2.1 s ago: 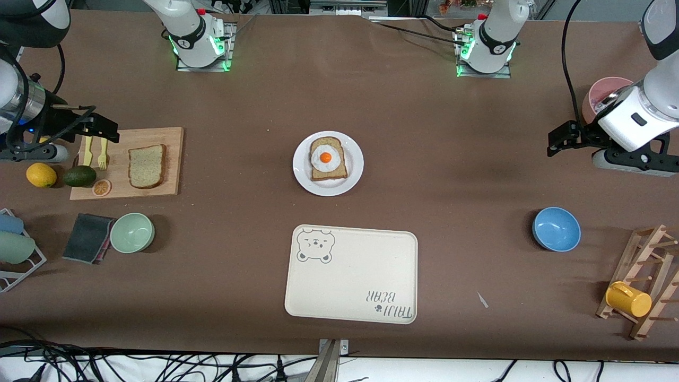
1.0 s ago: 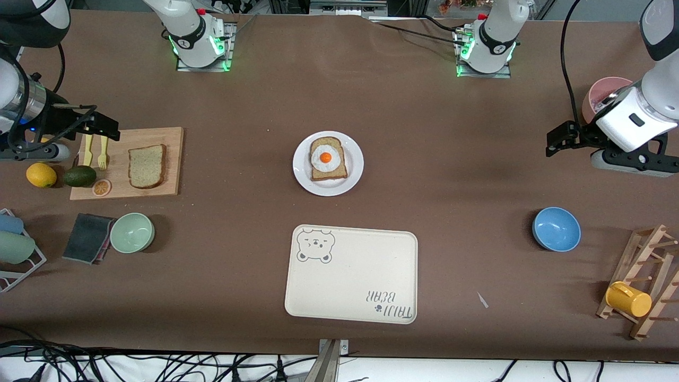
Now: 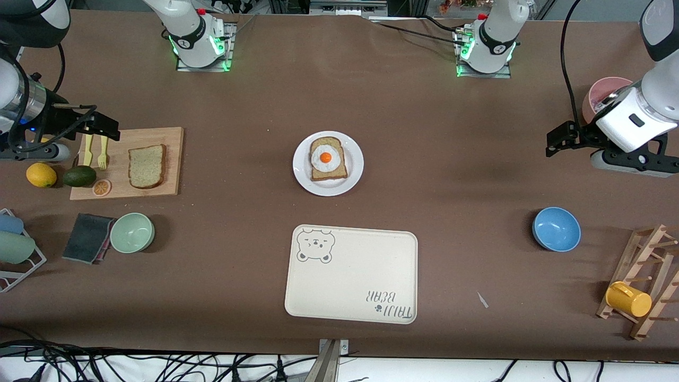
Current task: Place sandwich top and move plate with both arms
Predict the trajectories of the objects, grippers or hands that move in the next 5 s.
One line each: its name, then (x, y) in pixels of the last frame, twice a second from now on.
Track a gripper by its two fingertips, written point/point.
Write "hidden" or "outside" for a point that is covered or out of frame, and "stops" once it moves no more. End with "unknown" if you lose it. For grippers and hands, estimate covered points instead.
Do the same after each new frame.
robot's left gripper: (548, 153)/(589, 159) (546, 153)/(587, 159) (545, 154)/(586, 160) (545, 154)/(585, 160) (544, 154)/(585, 160) (541, 155)/(581, 162) (540, 155)/(580, 162) (538, 155)/(578, 162) stops
robot's right gripper: (76, 136)/(117, 137) (76, 136)/(117, 137) (78, 137)/(118, 137) (99, 153)/(138, 153) (131, 162)/(165, 165) (144, 162)/(175, 165) (144, 165)/(171, 168) (152, 166)/(164, 167) (156, 167)/(159, 167) (174, 161)/(176, 161) (256, 148)/(258, 148)

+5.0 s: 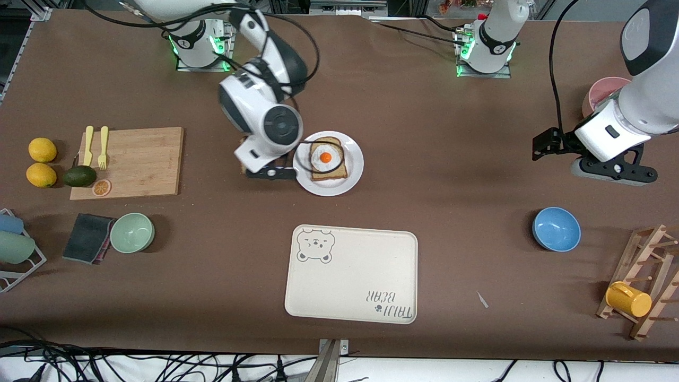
robot's left gripper: (535, 156)/(574, 163) (528, 158)/(567, 165) (525, 158)/(564, 166) (516, 160)/(555, 168) (512, 163)/(550, 170) (509, 165)/(547, 173) (463, 163)/(499, 175) (403, 172)/(432, 183) (362, 181)/(387, 188) (347, 176)/(366, 185) (346, 168)/(360, 177)
robot's right gripper: (263, 147)/(265, 148) (313, 152)/(315, 152) (332, 156)/(334, 156) (333, 157)/(339, 157) (322, 159)/(350, 160) (264, 163)/(297, 164) (207, 164)/(242, 166) (134, 129)/(171, 131) (84, 121)/(124, 121) (73, 115)/(114, 119) (64, 121)/(105, 125)

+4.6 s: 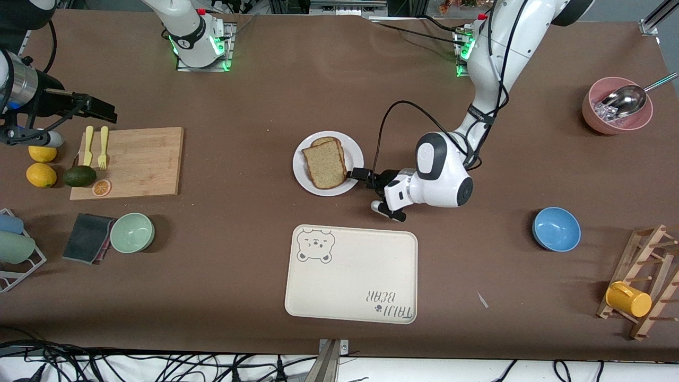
plain bread slice: (325, 164) (325, 164) (324, 164) (322, 164) (328, 170) (331, 193) (323, 222) (329, 256) (334, 263) stops
white round plate: (328, 163) (328, 163) (327, 163) (325, 162) (331, 168) (334, 191) (324, 220) (329, 253) (334, 259) stops
bread slice with fried egg: (328, 158) (328, 158) (327, 158) (325, 158) (331, 164) (333, 186) (322, 213) (324, 246) (329, 252) stops
robot's left gripper: (347, 174)/(365, 184) (345, 166)/(358, 175) (345, 165)/(353, 172) (349, 168)/(350, 169) (352, 170)/(353, 171) (366, 194)/(366, 194) (354, 218)/(355, 218) (357, 248)/(358, 248) (365, 255)/(366, 255) stops
robot's right gripper: (74, 115)/(114, 119) (60, 122)/(101, 127) (57, 125)/(99, 128) stops

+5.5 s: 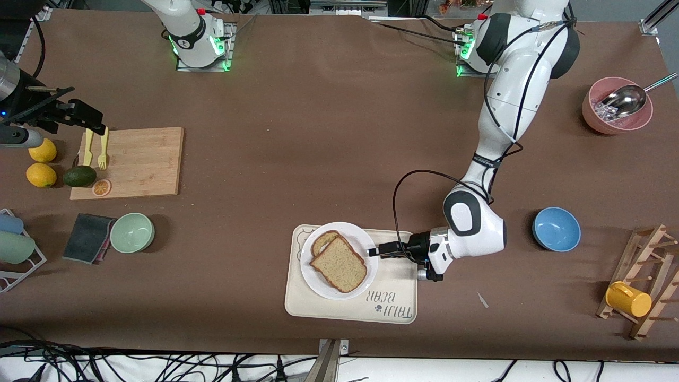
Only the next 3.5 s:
robot's left gripper: (368, 253)/(378, 255) (375, 252)/(392, 256) (385, 243)/(408, 252) (422, 225)/(450, 239) (481, 193)/(519, 209) (532, 163)/(574, 172) (531, 136)/(573, 143) (530, 135)/(572, 142)

